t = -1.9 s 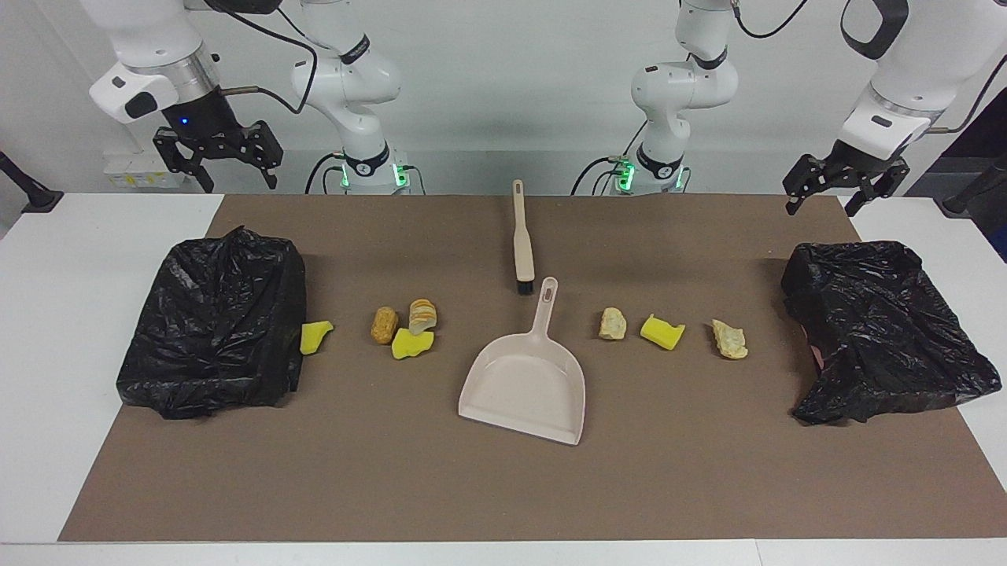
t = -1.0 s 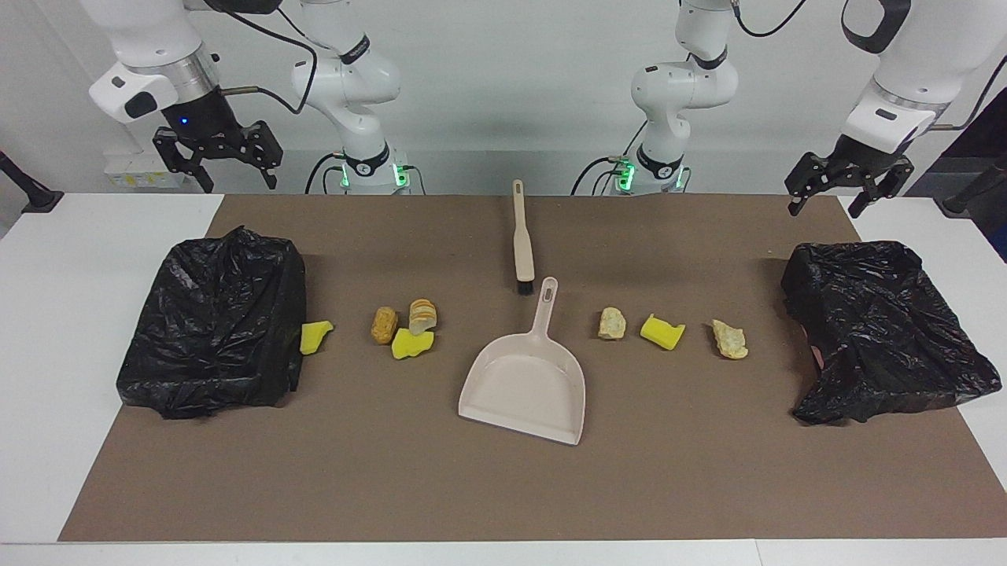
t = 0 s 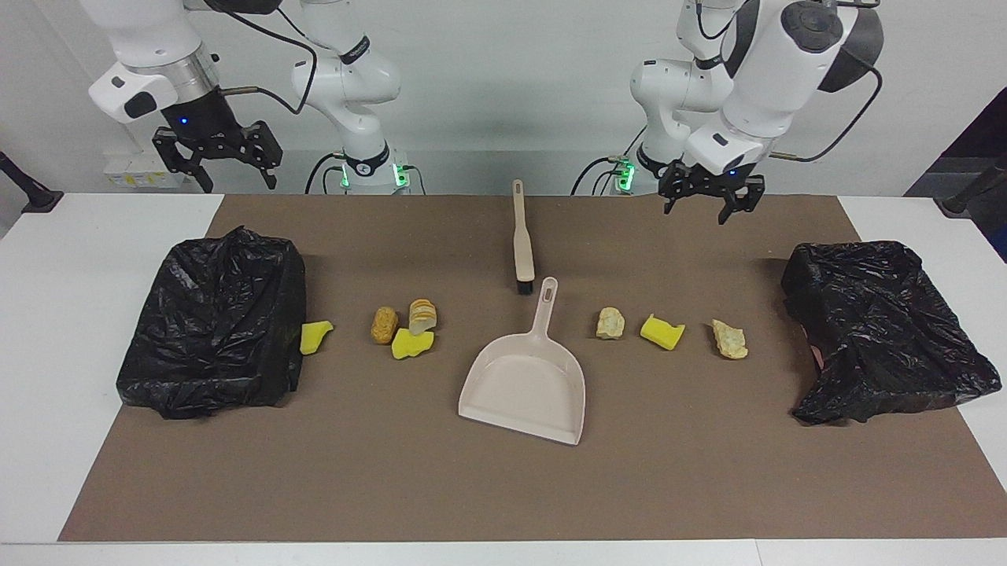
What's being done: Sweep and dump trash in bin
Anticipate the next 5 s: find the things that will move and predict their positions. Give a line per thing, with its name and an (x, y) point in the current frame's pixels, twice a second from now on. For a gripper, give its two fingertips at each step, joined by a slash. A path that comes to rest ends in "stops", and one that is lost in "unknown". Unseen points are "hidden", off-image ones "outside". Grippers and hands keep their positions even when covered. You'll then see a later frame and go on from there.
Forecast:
beige dustpan: (526, 377) (526, 377) (526, 377) (526, 377) (526, 377) (526, 377) (526, 377) (526, 377) (526, 377) (529, 375) (542, 355)
beige hand brush: (522, 241) (522, 241) (522, 241) (522, 241) (522, 241) (522, 241) (522, 241) (581, 248) (649, 261) (728, 285) (784, 312)
robot's left gripper: (670, 211)/(720, 220) (595, 197)/(641, 206) (542, 182)/(583, 190) (516, 190)/(554, 199) (498, 204)/(534, 211) (502, 211)/(529, 216) (523, 214)/(533, 215) (567, 220)/(578, 220) (633, 224)/(645, 223) (707, 243)/(720, 242) (777, 270)/(790, 269)
robot's right gripper: (212, 189)/(271, 186) (212, 189)/(271, 186) (218, 187)/(276, 183) (288, 225)/(341, 224) (392, 267)/(441, 272) (464, 294)/(509, 302) (517, 326)/(562, 332) (518, 312)/(561, 319) (517, 305)/(559, 312) (530, 303)/(549, 306) (519, 290)/(534, 286)

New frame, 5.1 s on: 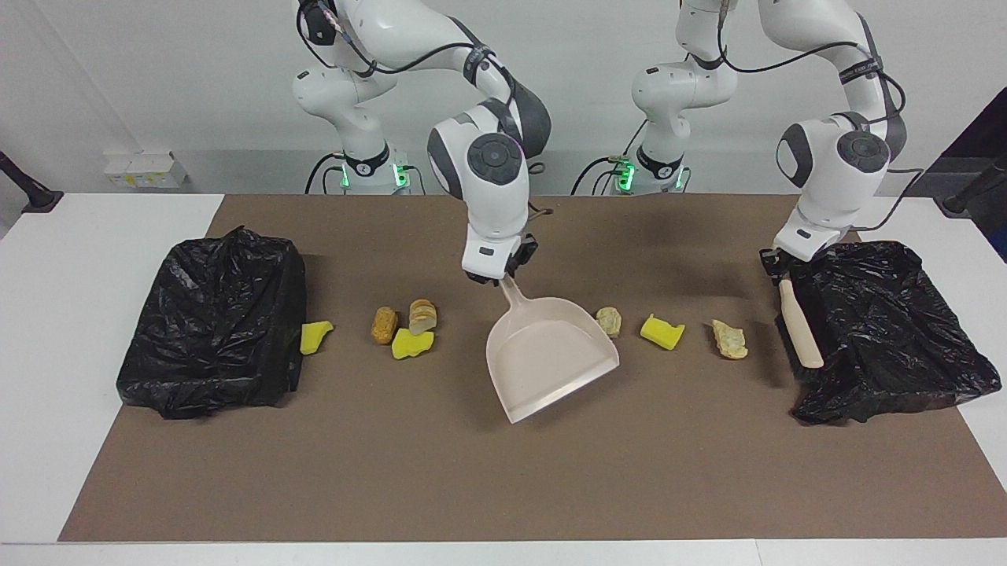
beige dustpan: (546, 349) (518, 315) (535, 301) (540, 299) (540, 299) (540, 299) (540, 299) (540, 300) (520, 301) (429, 286) (292, 282)
beige hand brush: (796, 319) (763, 333) (700, 329) (639, 312) (563, 280) (603, 292) (617, 290) (626, 283) (641, 267) (631, 268) (566, 253)
pale striped bread piece: (607, 322) (607, 322) (607, 322) (594, 318) (527, 298) (524, 297) (524, 297) (524, 298) (501, 296) (409, 277) (278, 273)
yellow sponge piece: (662, 332) (662, 332) (644, 335) (602, 333) (535, 320) (535, 321) (535, 321) (535, 322) (508, 323) (405, 305) (264, 303)
pale yellow pastry piece: (728, 340) (728, 340) (675, 332) (620, 316) (544, 286) (549, 286) (550, 286) (551, 289) (531, 288) (443, 270) (313, 267)
robot's left gripper: (778, 281)/(791, 281) (749, 292)/(762, 293) (685, 290)/(697, 290) (630, 275)/(642, 276) (565, 245)/(575, 247) (595, 256)/(606, 257) (604, 253)/(615, 252) (605, 248)/(616, 247) (619, 228)/(630, 226) (609, 230)/(621, 228) (548, 218)/(559, 217)
robot's right gripper: (498, 283)/(512, 276) (446, 282)/(454, 270) (467, 281)/(471, 269) (473, 278)/(478, 266) (473, 278)/(477, 266) (473, 278)/(477, 266) (473, 278)/(477, 266) (474, 279)/(478, 267) (451, 273)/(457, 261) (351, 239)/(362, 228) (219, 234)/(233, 222)

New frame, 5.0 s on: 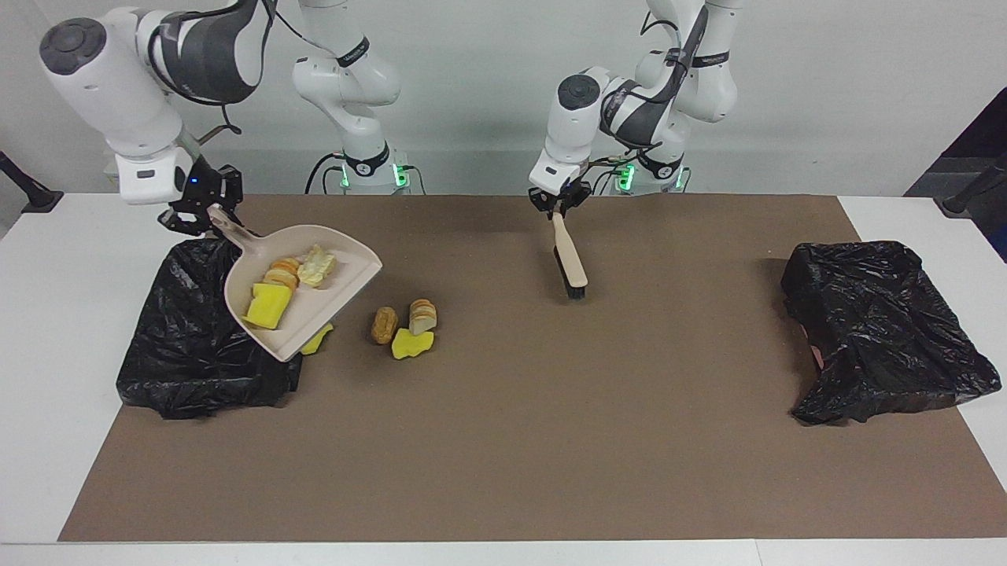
beige dustpan: (296, 283) (214, 269) (179, 265) (174, 267) (177, 267) (175, 265) (168, 253) (172, 237) (220, 245) (267, 252) (314, 260)
beige hand brush: (566, 253) (552, 243) stops
pale striped bread piece: (282, 274) (201, 259) (167, 257) (176, 264) (206, 270) (225, 275) stops
yellow sponge piece: (267, 303) (185, 289) (156, 285) (176, 292) (201, 295) (213, 298) (221, 294) stops
pale yellow pastry piece: (316, 267) (238, 253) (209, 250) (221, 253) (234, 253) (249, 256) (247, 248) stops
robot's left gripper: (550, 219)/(560, 217) (535, 212)/(545, 211) (547, 245)/(583, 239) (608, 296)/(646, 289) (689, 313)/(732, 310) (766, 289)/(813, 289) (780, 241)/(833, 243) (794, 225)/(848, 224) stops
robot's right gripper: (223, 234)/(236, 223) (131, 216)/(147, 205) (87, 211)/(102, 200) (74, 221)/(86, 209) (83, 229)/(92, 216) (78, 229)/(87, 215) (73, 211)/(81, 197) (69, 178)/(80, 165) (175, 174)/(189, 163) (271, 192)/(287, 184) (271, 192)/(287, 184)

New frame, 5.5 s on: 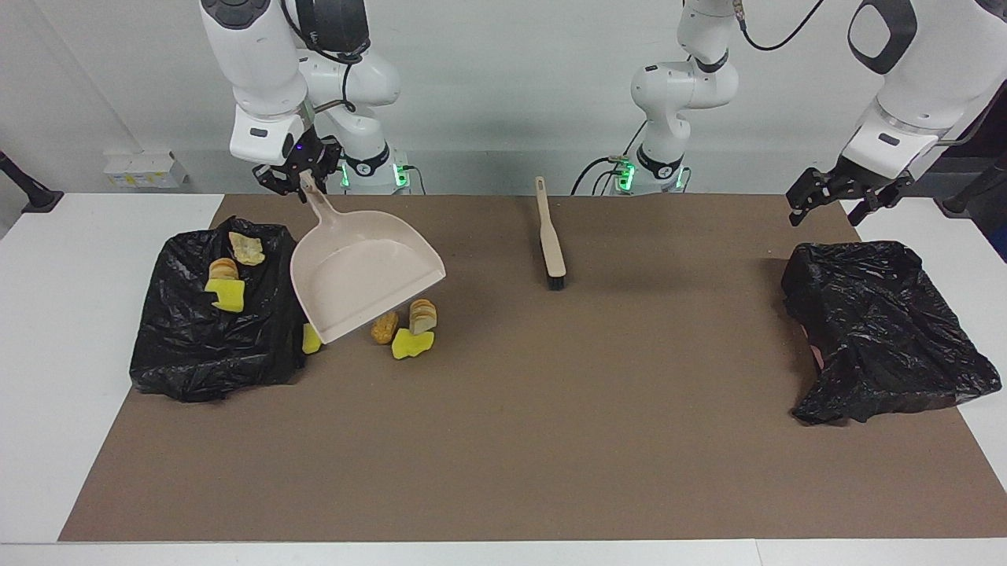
beige dustpan: (360, 267) (360, 275) (359, 283) (369, 313) (385, 346) (500, 353) (563, 378) (580, 387) stops
robot's left gripper: (797, 221)/(852, 220) (797, 221)/(852, 220) (797, 221)/(852, 220) (797, 221)/(852, 220) (797, 221)/(852, 220) (797, 221)/(852, 220) (798, 220)/(852, 219) (799, 217)/(854, 216) (779, 223)/(836, 224) (698, 286)/(751, 285) (597, 320)/(645, 318)
robot's right gripper: (303, 198)/(319, 190) (306, 201)/(322, 194) (306, 201)/(322, 194) (314, 214)/(331, 209) (347, 268)/(364, 263) (476, 272)/(492, 270) (556, 306)/(571, 304) (559, 313)/(574, 311) (542, 309)/(586, 303) (495, 231)/(542, 222) (510, 196)/(549, 186)

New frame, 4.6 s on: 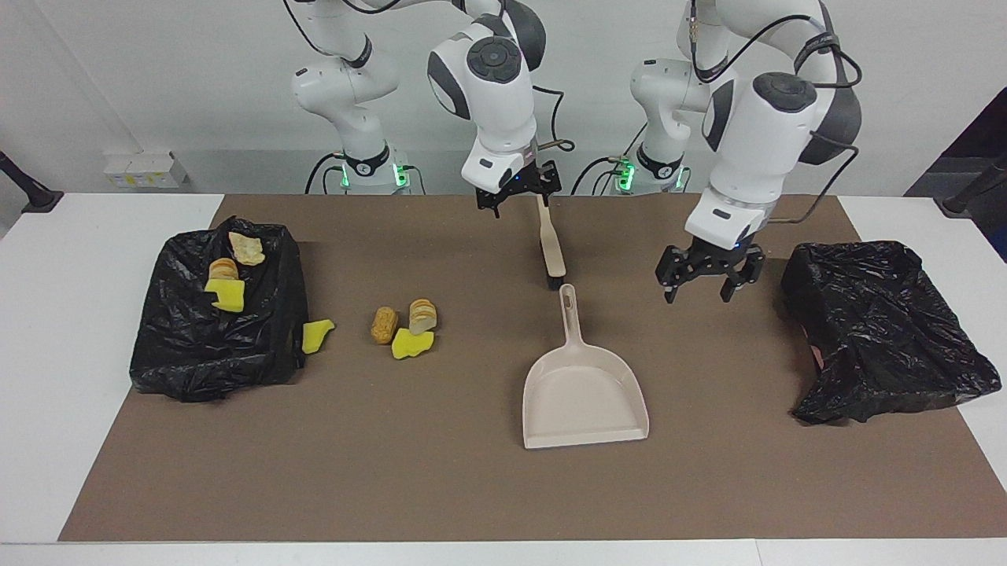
beige dustpan: (582, 388) (582, 388) (582, 388) (580, 390) (591, 392) (594, 372) (578, 333) (556, 310) (543, 305) (535, 295) (531, 293)
beige hand brush: (549, 237) (549, 237) (549, 237) (549, 237) (524, 242) (453, 260) (361, 288) (322, 307) (351, 310) (347, 309) (365, 317)
yellow and green sponge piece: (316, 335) (316, 335) (316, 335) (316, 335) (316, 335) (316, 335) (316, 335) (314, 337) (324, 339) (359, 333) (387, 329)
brown bread roll: (384, 325) (384, 325) (384, 325) (384, 325) (384, 325) (384, 325) (384, 325) (384, 325) (384, 325) (401, 325) (414, 326)
striped croissant piece: (422, 316) (422, 316) (422, 316) (422, 316) (422, 316) (422, 316) (422, 316) (422, 316) (422, 316) (438, 314) (447, 313)
yellow sponge piece: (412, 343) (412, 343) (412, 343) (412, 343) (412, 343) (412, 343) (412, 343) (412, 343) (412, 343) (445, 350) (461, 354)
robot's left gripper: (675, 298)/(726, 297) (581, 323)/(628, 322) (549, 319)/(592, 317) (560, 321)/(581, 320) (595, 321)/(610, 324) (650, 301)/(663, 310) (643, 283)/(651, 295) (621, 274)/(628, 286) (598, 270)/(602, 282) (593, 264)/(597, 276) (590, 265)/(595, 276)
robot's right gripper: (498, 215)/(543, 205) (516, 197)/(554, 188) (525, 208)/(558, 201) (538, 209)/(548, 207) (523, 214)/(533, 212) (441, 218)/(453, 218) (330, 249)/(342, 251) (320, 261)/(332, 262) (383, 262)/(394, 262) (341, 247)/(354, 245) (346, 276)/(358, 275)

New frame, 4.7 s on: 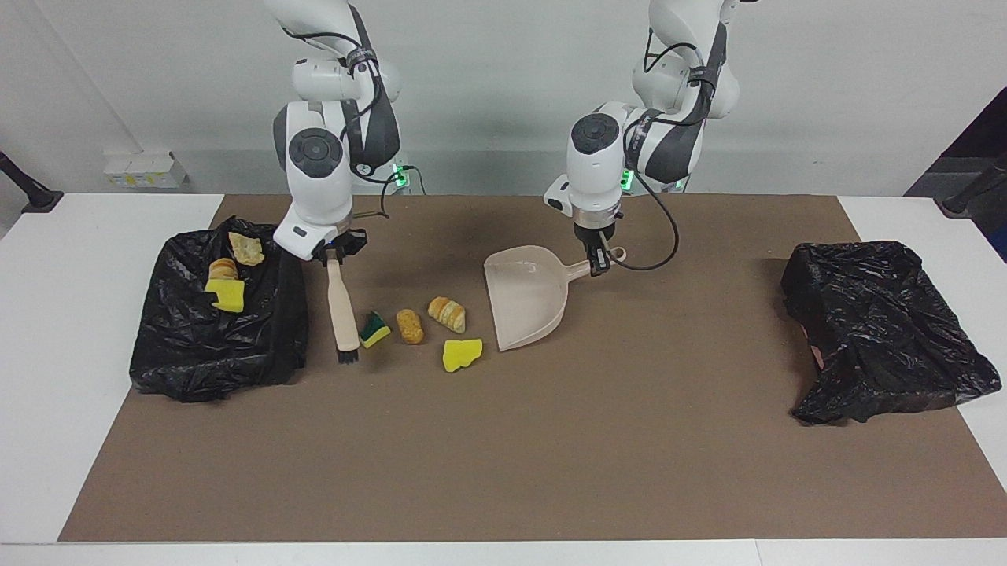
beige dustpan: (532, 291) (530, 295) (530, 296) (530, 297) (529, 300) (540, 305) (572, 310) (605, 329) (595, 336) (581, 331) (564, 307)
beige hand brush: (341, 308) (380, 323) (450, 318) (476, 310) (477, 303) (475, 307) (495, 327) (504, 376) (509, 362) (526, 319) (504, 293)
yellow and green sponge piece: (375, 330) (395, 329) (464, 322) (492, 316) (505, 314) (524, 316) (560, 322) (594, 340) (586, 346) (595, 318) (578, 296)
brown bread roll: (409, 325) (417, 327) (480, 330) (508, 331) (520, 333) (538, 337) (575, 346) (613, 364) (605, 369) (587, 367) (564, 340)
striped croissant piece: (447, 313) (447, 313) (473, 305) (488, 301) (492, 296) (492, 282) (499, 291) (503, 289) (503, 289) (504, 289) (514, 289)
yellow sponge piece: (461, 354) (461, 354) (492, 366) (521, 372) (527, 373) (532, 376) (539, 382) (546, 382) (551, 375) (559, 315) (544, 290)
robot's left gripper: (592, 264)/(596, 275) (590, 265)/(595, 276) (589, 266)/(594, 276) (587, 270)/(592, 280) (586, 272)/(591, 283) (613, 278)/(618, 290) (653, 284)/(660, 296) (667, 290)/(675, 301) (646, 297)/(654, 307) (645, 294)/(649, 306) (630, 275)/(633, 287)
robot's right gripper: (326, 260)/(339, 258) (364, 282)/(376, 280) (435, 278)/(446, 276) (474, 266)/(485, 263) (465, 256)/(477, 252) (437, 279)/(448, 272) (452, 317)/(461, 309) (455, 352)/(464, 344) (485, 301)/(494, 293) (430, 246)/(442, 242) (433, 234)/(443, 234)

